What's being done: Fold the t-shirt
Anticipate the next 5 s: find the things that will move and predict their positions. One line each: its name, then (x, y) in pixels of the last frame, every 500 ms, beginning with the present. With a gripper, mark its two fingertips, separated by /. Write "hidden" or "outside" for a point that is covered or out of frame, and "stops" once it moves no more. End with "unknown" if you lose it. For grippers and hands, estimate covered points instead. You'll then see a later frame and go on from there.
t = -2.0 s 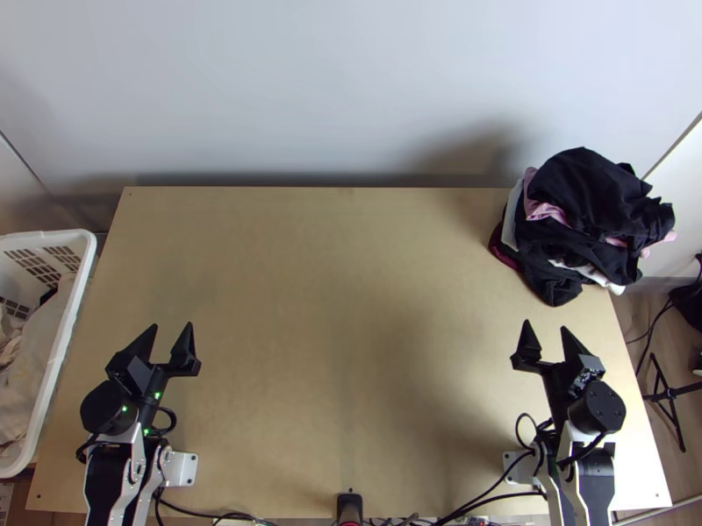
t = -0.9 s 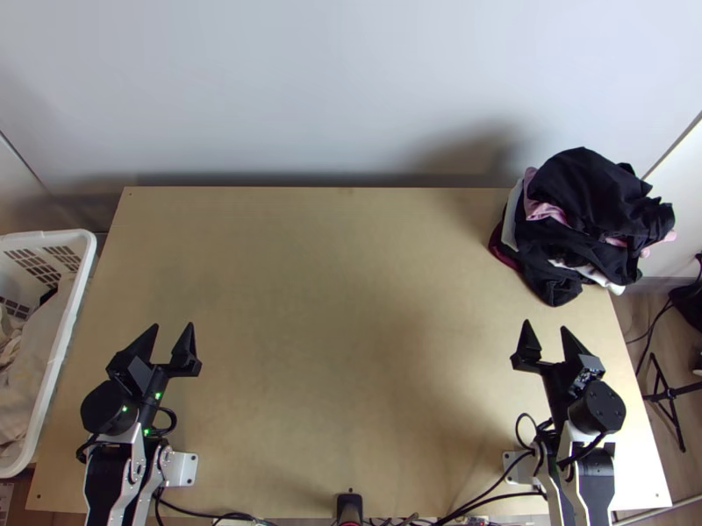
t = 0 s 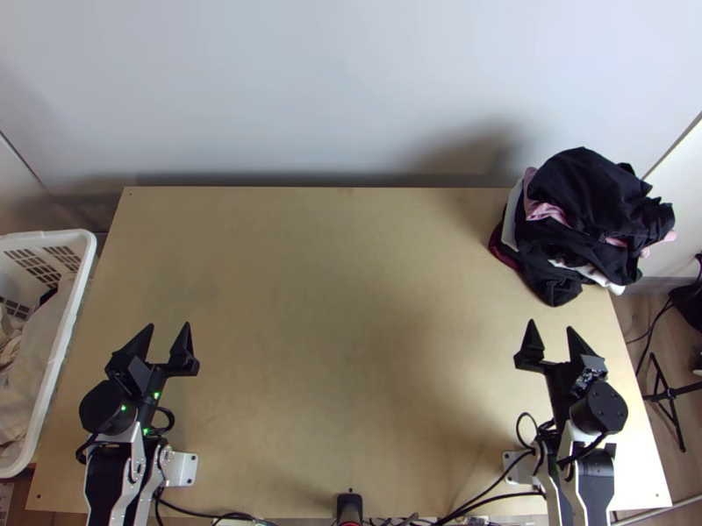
robot's left gripper: (158, 328)/(195, 327) (159, 327)/(198, 330) (160, 327)/(199, 330) (151, 322)/(191, 325) (144, 312)/(185, 313) (125, 279)/(168, 275) (124, 233)/(167, 226) (134, 231)/(175, 225) (99, 234)/(141, 225) (17, 274)/(58, 257) outside/(16, 290)
robot's right gripper: (528, 319)/(568, 327) (510, 325)/(553, 323) (505, 326)/(549, 321) (508, 322)/(551, 317) (515, 309)/(559, 304) (517, 272)/(564, 267) (510, 218)/(555, 217) (498, 222)/(540, 223) (486, 241)/(528, 239) (487, 256)/(529, 252) (488, 262)/(530, 258)

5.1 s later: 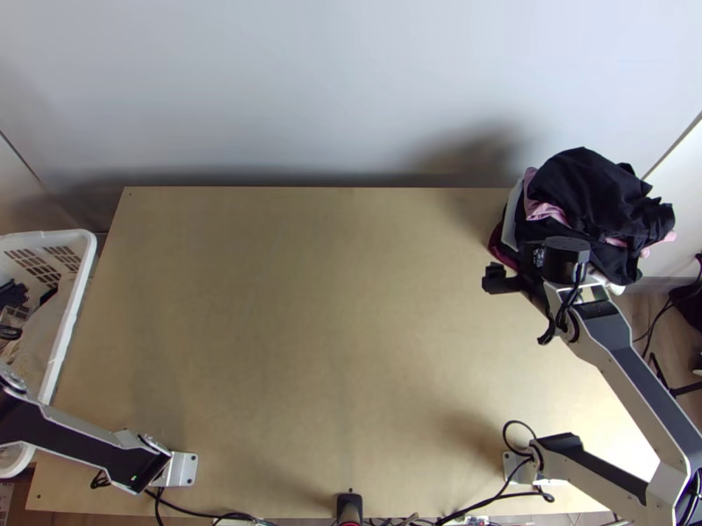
white printed t-shirt: (24, 367) (24, 367) (24, 367) (24, 367) (24, 367) (21, 351) (18, 331) (21, 304) (49, 247) (145, 260) (213, 267)
robot's left gripper: outside/(13, 297) outside/(12, 321) outside/(1, 347) outside outside outside outside outside (13, 154)/(13, 154) (216, 181)/(216, 181) (340, 226)/(340, 226)
robot's right gripper: (489, 263)/(531, 258) (491, 263)/(534, 258) (490, 267)/(533, 261) (490, 273)/(533, 266) (490, 275)/(533, 269) (490, 276)/(533, 270) (488, 282)/(530, 276) (491, 292)/(533, 286) (494, 306)/(536, 301) (495, 312)/(536, 310) (498, 313)/(538, 313)

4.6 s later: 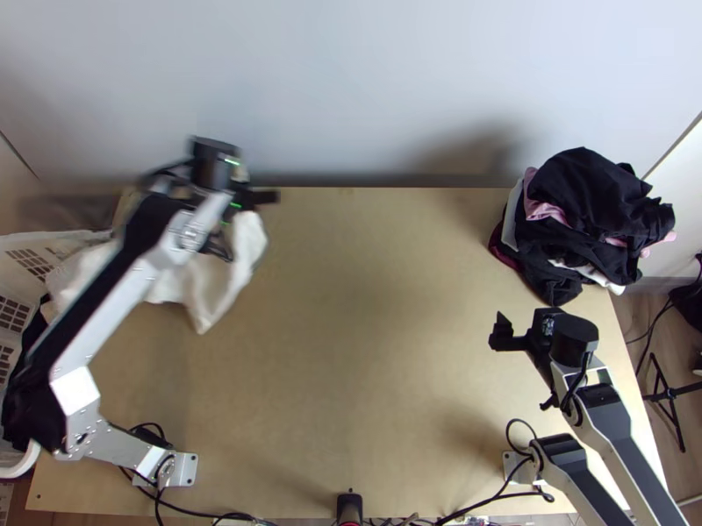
white printed t-shirt: (165, 263) (225, 268) (286, 273) (334, 277) stops
robot's left gripper: (247, 192)/(247, 192) (358, 230)/(358, 230) (446, 228)/(446, 228) (475, 240)/(475, 240) (429, 207)/(460, 209) (404, 208)/(438, 226) (372, 217)/(400, 244) (288, 231)/(322, 252) (235, 250)/(273, 264) (214, 257)/(253, 268) (189, 256)/(229, 262)
robot's right gripper: (496, 312)/(537, 310) (498, 314)/(538, 314) (495, 318)/(535, 318) (494, 319)/(534, 319) (489, 319)/(529, 318) (471, 328)/(509, 322) (456, 328)/(493, 319) (401, 331)/(433, 319) (369, 343)/(399, 327) (359, 348)/(387, 330) (373, 328)/(375, 326)

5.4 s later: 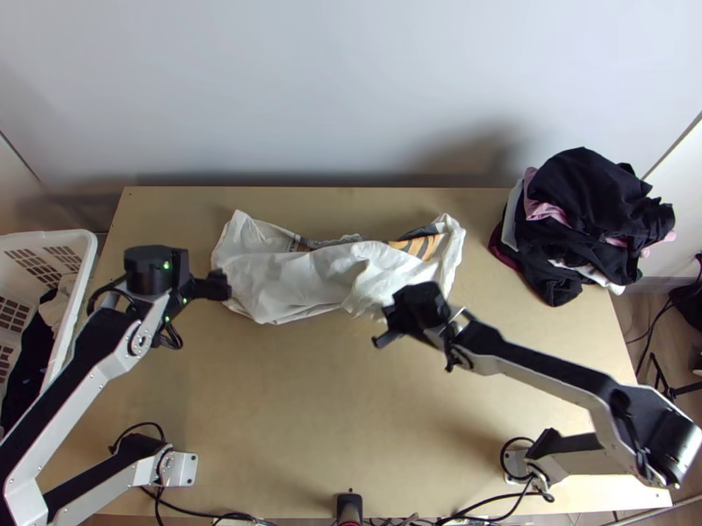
white printed t-shirt: (337, 271) (330, 262) (365, 232) (381, 228) (382, 233) (380, 239) (378, 241) stops
robot's left gripper: (185, 268)/(225, 274) (194, 297)/(231, 305) (186, 295)/(224, 300) (198, 279)/(234, 277) (236, 263)/(266, 254) (257, 258)/(283, 243) (274, 246)/(300, 228) (279, 248)/(304, 230) (258, 250)/(283, 232) (272, 251)/(296, 234) (281, 247)/(297, 233)
robot's right gripper: (383, 305)/(383, 305) (410, 222)/(411, 222) (454, 114)/(455, 114) (470, 98)/(471, 98) (479, 124)/(480, 124) (477, 135)/(478, 135) (476, 142)/(477, 141) (479, 141)/(480, 141) (477, 143)/(478, 142) (480, 143)/(481, 143) (477, 149)/(478, 149)

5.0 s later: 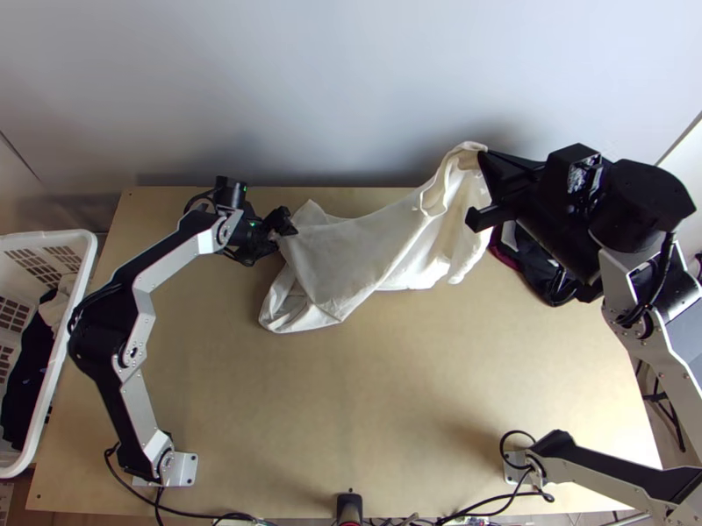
white printed t-shirt: (378, 244) (373, 240) (364, 192) (348, 152) (337, 140) (346, 159) (332, 161) (309, 118) (292, 90) (298, 179) (324, 288)
robot's left gripper: (281, 247)/(297, 233) (276, 216)/(276, 216) (208, 138)/(208, 138) (162, 74)/(162, 74) (113, 70)/(114, 67) (99, 69)/(99, 69) (87, 61)/(87, 61) (49, 31)/(49, 31) outside outside (35, 246)/(35, 246)
robot's right gripper: (477, 149)/(478, 149) (480, 155)/(481, 155) (525, 108)/(526, 108) (568, 37)/(569, 37) (604, 35)/(606, 35) (613, 52)/(614, 52) (594, 49)/(595, 49) outside outside (697, 22)/(698, 22) (688, 230)/(690, 229)

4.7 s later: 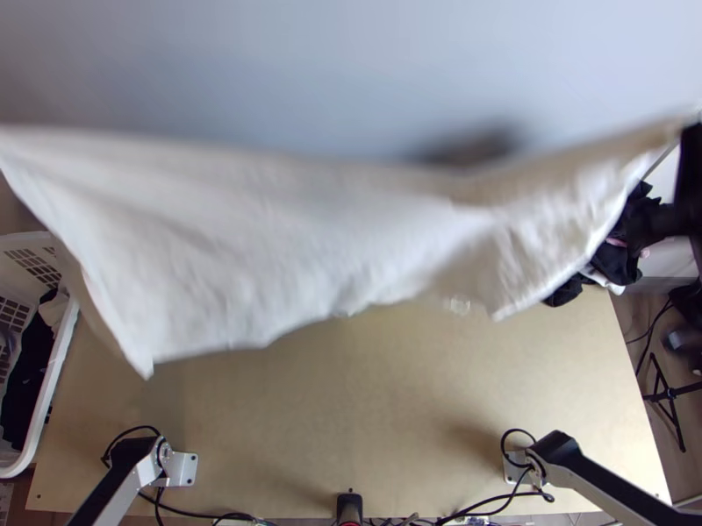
white printed t-shirt: (307, 239) (335, 321) (362, 402) (353, 377) (326, 303) (305, 272) (303, 239) (310, 227) (316, 247) (320, 261) (321, 262)
robot's left gripper: outside (46, 303)/(46, 303) outside outside (15, 195)/(15, 195) (121, 164)/(121, 164) (148, 132)/(148, 132) (155, 141)/(155, 141) (174, 201)/(174, 201) (162, 241)/(181, 241) (140, 262)/(175, 259)
robot's right gripper: (696, 111)/(697, 111) outside outside outside (627, 137)/(629, 137) (486, 130)/(487, 130) (473, 93)/(473, 93) (467, 101)/(468, 101) (452, 186)/(452, 186) (432, 242)/(453, 231) (436, 272)/(474, 252)

